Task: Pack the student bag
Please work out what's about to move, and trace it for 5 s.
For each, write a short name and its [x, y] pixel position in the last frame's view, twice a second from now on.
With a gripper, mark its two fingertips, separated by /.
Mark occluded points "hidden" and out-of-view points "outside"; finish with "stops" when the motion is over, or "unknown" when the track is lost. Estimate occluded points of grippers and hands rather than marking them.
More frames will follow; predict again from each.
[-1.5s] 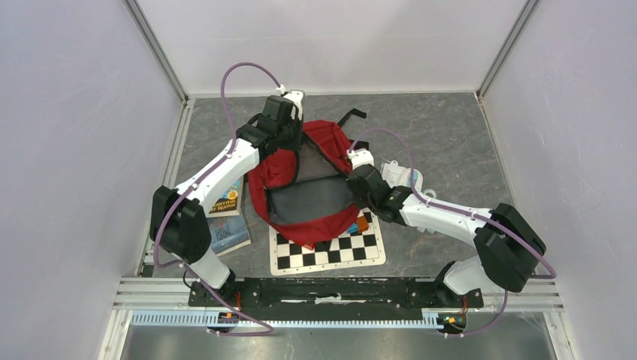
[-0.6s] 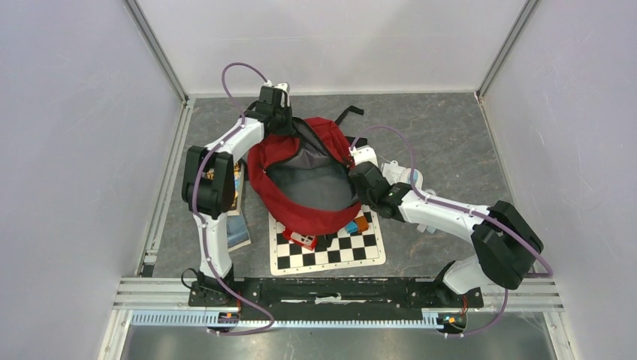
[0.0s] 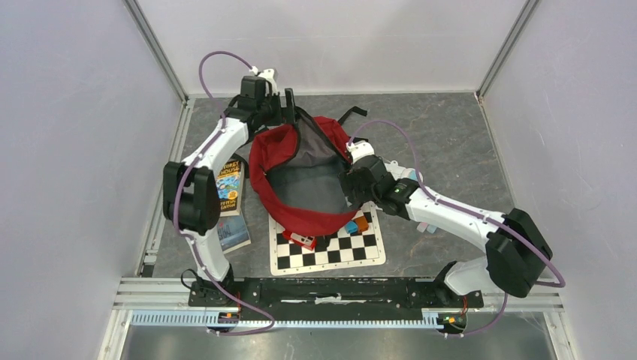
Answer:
robot's left gripper: [274, 118]/[298, 116] [274, 122]/[297, 121] [281, 156]/[303, 160] [283, 171]/[302, 172] [288, 148]/[288, 148] [280, 141]/[280, 141] [269, 130]/[269, 130] [275, 146]/[275, 146] [259, 135]/[283, 135] [233, 141]/[260, 137] [219, 177]/[246, 175]
robot's right gripper: [348, 192]/[371, 182] [332, 168]/[357, 154] [313, 162]/[334, 147] [317, 154]/[334, 142] [325, 176]/[345, 158] [337, 160]/[340, 158] [336, 132]/[336, 132] [340, 156]/[352, 149] [344, 146]/[362, 136] [349, 151]/[369, 141] [356, 157]/[378, 148]

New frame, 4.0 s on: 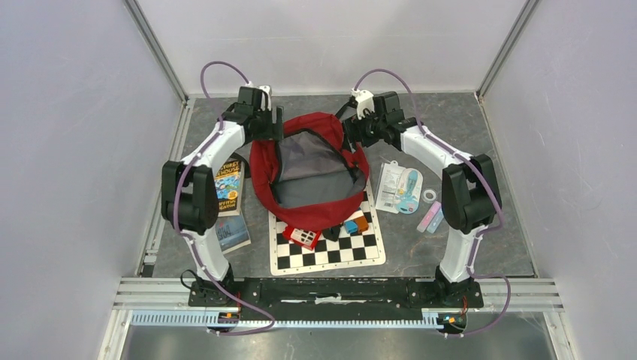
colourful orange-lettered book: [221, 188] [220, 187] [219, 186] [217, 185] [216, 184] [215, 183] [214, 183] [213, 182] [223, 181] [264, 186] [294, 199]
robot's left gripper: [259, 136]/[282, 136] [234, 140]/[261, 137] [219, 177]/[246, 174] [218, 185]/[244, 187] [226, 186]/[230, 187] [218, 182]/[236, 184] [219, 179]/[236, 183] [224, 176]/[224, 176] [219, 160]/[220, 160] [277, 172]/[278, 173] [304, 193]/[305, 193]
robot's right gripper: [344, 146]/[362, 136] [349, 151]/[369, 140] [356, 157]/[377, 148] [360, 157]/[382, 148] [361, 155]/[384, 146] [363, 156]/[386, 147] [363, 156]/[387, 147] [363, 156]/[387, 147] [363, 155]/[387, 147] [347, 160]/[366, 156] [326, 178]/[342, 175]

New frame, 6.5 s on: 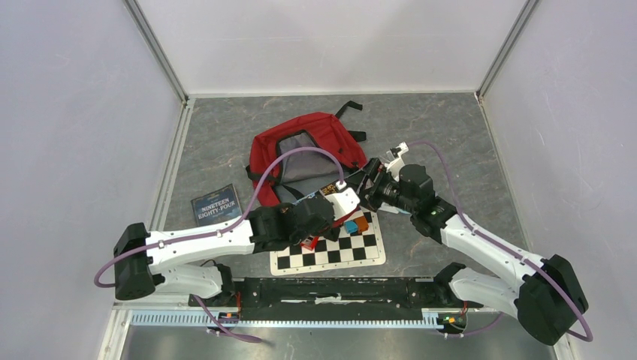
colourful orange-lettered book: [320, 198] [321, 199] [324, 199] [332, 187] [360, 162] [370, 162] [371, 163] [372, 164] [360, 174] [347, 184] [338, 189]
robot's left gripper: [324, 207]/[324, 207] [328, 206]/[328, 207] [334, 205]/[334, 205] [320, 188]/[339, 214] [279, 189]/[307, 194] [283, 191]/[301, 183] [289, 190]/[294, 187] [255, 154]/[255, 154] [199, 182]/[217, 164] [251, 155]/[271, 144] [287, 155]/[291, 153]
robot's right gripper: [335, 185]/[347, 196] [336, 189]/[350, 199] [338, 191]/[347, 197] [351, 183]/[353, 185] [379, 163]/[382, 164] [391, 164]/[394, 165] [391, 164]/[394, 165] [388, 166]/[391, 167] [368, 167]/[370, 168] [357, 187]/[359, 189] [355, 191]/[357, 193]

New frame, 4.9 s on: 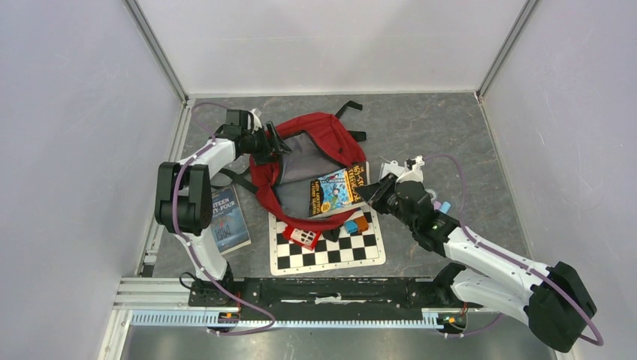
colourful orange-lettered book: [339, 190] [333, 185] [327, 180] [322, 171] [318, 173] [315, 176] stops
robot's left gripper: [277, 159]/[291, 151] [294, 140]/[294, 140] [295, 135]/[295, 135] [296, 133]/[296, 133] [297, 131]/[297, 131] [293, 137]/[293, 137] [273, 157]/[286, 149] [229, 158]/[251, 145] [185, 216]/[199, 192] [192, 224]/[205, 201] [200, 207]/[211, 193]
robot's right gripper: [356, 190]/[358, 191] [348, 194]/[350, 196] [344, 180]/[346, 182] [339, 171]/[340, 174] [335, 180]/[336, 183] [328, 177]/[333, 186] [348, 175]/[366, 188] [340, 170]/[364, 169] [252, 215]/[271, 200] [234, 231]/[251, 218] [230, 231]/[243, 224]

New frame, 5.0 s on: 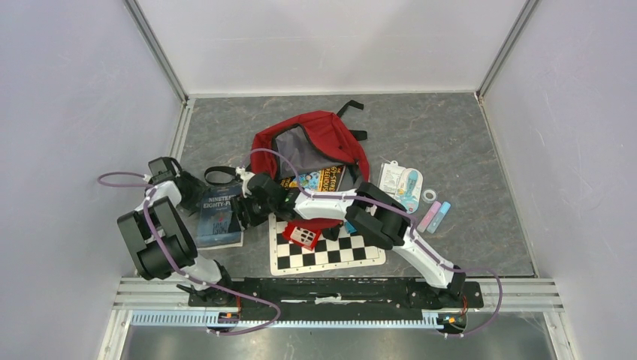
blue Nineteen Eighty-Four book: [219, 217] [220, 216] [224, 214] [238, 212] [240, 212] [240, 213] [240, 214] [239, 212] [238, 210] [236, 192] [267, 166]
robot's left gripper: [200, 207]/[211, 193] [202, 202]/[211, 190] [202, 201]/[211, 189] [222, 213]/[233, 195] [218, 212]/[234, 191] [217, 227]/[230, 204] [218, 229]/[231, 206] [220, 227]/[230, 208] [218, 225]/[226, 208] [194, 192]/[211, 170] [213, 170]/[231, 155]
robot's right gripper: [230, 231]/[243, 224] [229, 226]/[241, 223] [238, 223]/[240, 223] [241, 194]/[243, 193] [256, 199]/[256, 199] [252, 212]/[259, 204] [263, 215]/[274, 205] [259, 220]/[270, 211] [261, 211]/[261, 211] [253, 208]/[253, 208] [287, 163]/[287, 163]

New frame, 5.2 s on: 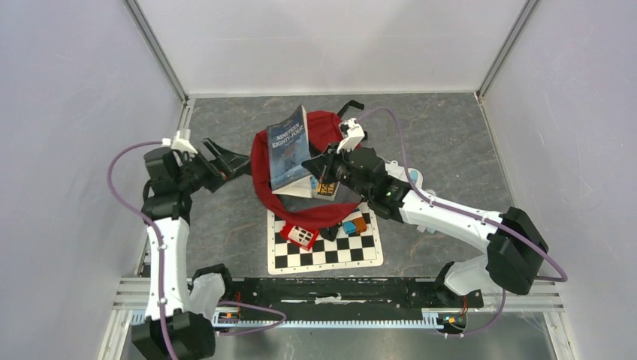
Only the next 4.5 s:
blue Nineteen Eighty-Four book: [290, 152] [291, 150] [292, 148] [294, 151] [296, 152] [300, 169] [308, 201] [319, 219] [322, 214] [345, 200]
robot's left gripper: [235, 172]/[249, 158] [264, 166]/[273, 153] [277, 162]/[278, 156] [275, 155]/[275, 154] [275, 156]/[275, 155] [274, 156]/[274, 155] [290, 198]/[290, 199] [300, 211]/[300, 211] [301, 203]/[301, 204] [275, 156]/[298, 162]
robot's right gripper: [305, 162]/[305, 162] [309, 158]/[309, 158] [307, 158]/[307, 158] [318, 158]/[328, 156] [322, 161]/[338, 155] [317, 160]/[333, 150] [326, 161]/[340, 138] [324, 211]/[322, 190] [329, 206]/[329, 203] [354, 196]/[357, 196]

